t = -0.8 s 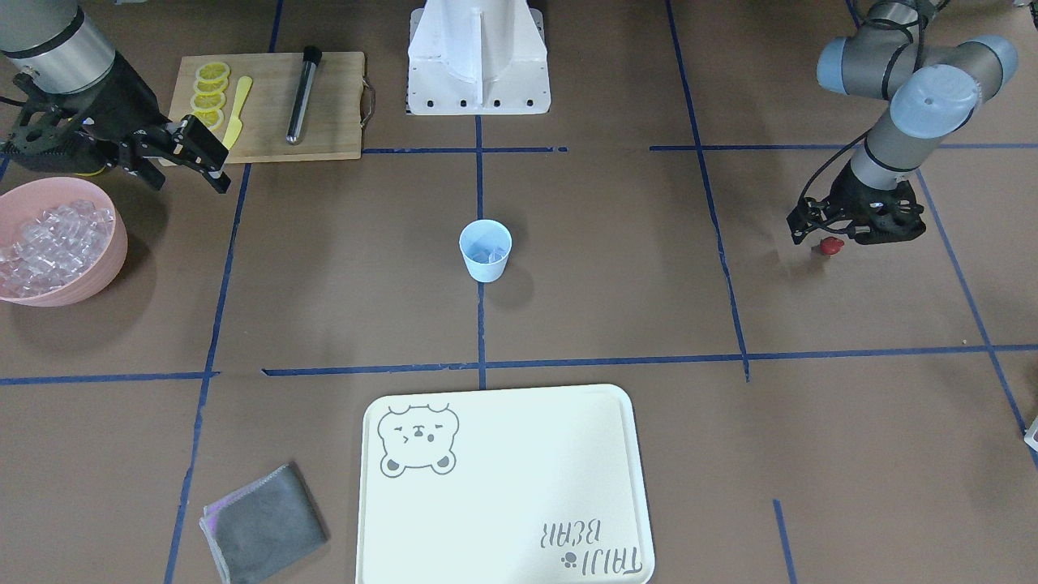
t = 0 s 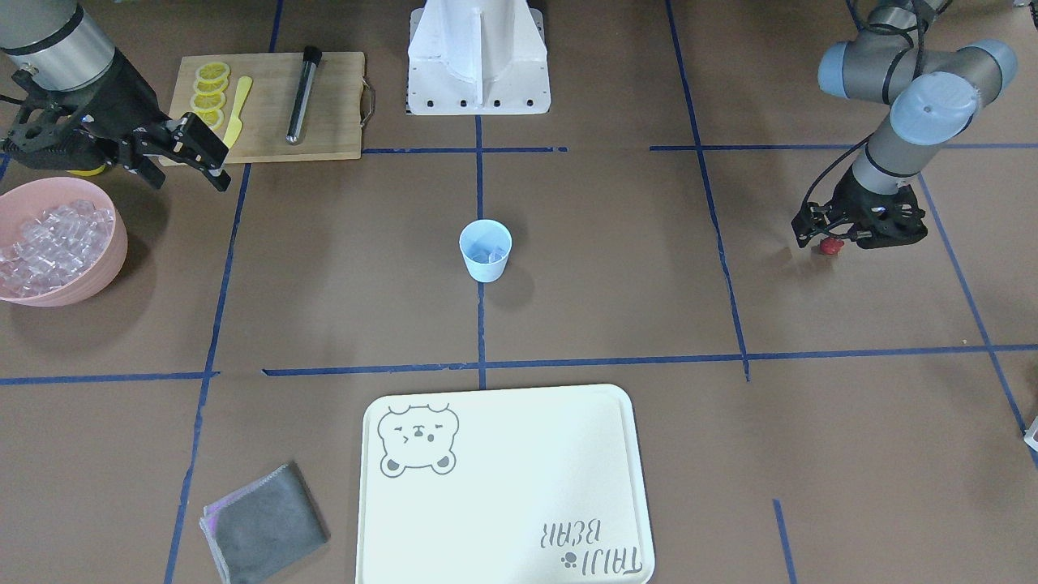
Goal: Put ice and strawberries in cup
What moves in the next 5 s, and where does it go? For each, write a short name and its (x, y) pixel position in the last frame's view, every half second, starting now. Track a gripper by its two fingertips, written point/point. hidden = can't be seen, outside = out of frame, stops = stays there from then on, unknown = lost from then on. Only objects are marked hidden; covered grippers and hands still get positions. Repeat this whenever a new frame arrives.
red strawberry: (830, 247) (830, 247) (828, 246) (797, 242) (679, 234) (560, 226) (513, 230) (493, 237) (488, 244) (483, 251) (480, 256)
robot's left gripper: (849, 238)/(802, 243) (841, 241)/(809, 244) (834, 243)/(817, 245) (820, 237)/(803, 238) (696, 234)/(678, 235) (561, 212)/(541, 211) (510, 231)/(490, 230) (505, 228)/(485, 227) (512, 225)/(476, 223) (549, 227)/(497, 224) (735, 224)/(680, 213)
robot's right gripper: (228, 190)/(167, 188) (229, 189)/(168, 187) (228, 189)/(167, 187) (227, 187)/(166, 185) (187, 185)/(124, 184) (111, 180)/(43, 182) (93, 178)/(24, 180) (92, 177)/(23, 180) (94, 176)/(26, 179) (80, 178)/(11, 181) outside

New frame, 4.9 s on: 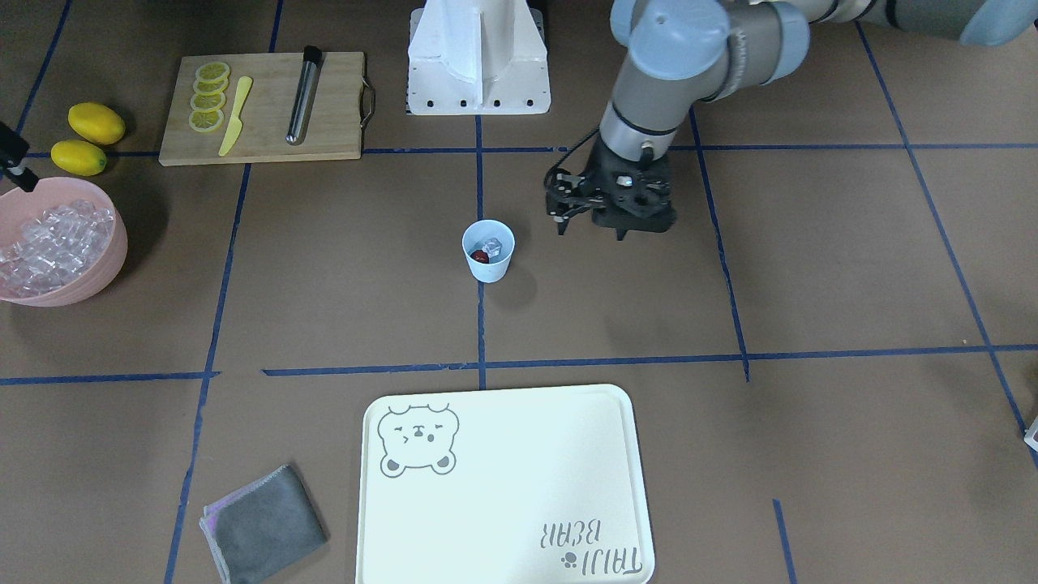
robot's left gripper: (669, 230)/(616, 222) (904, 205)/(845, 189) outside outside outside outside outside outside outside stops
robot's right gripper: (1, 200)/outside outside outside outside outside outside outside outside outside outside outside

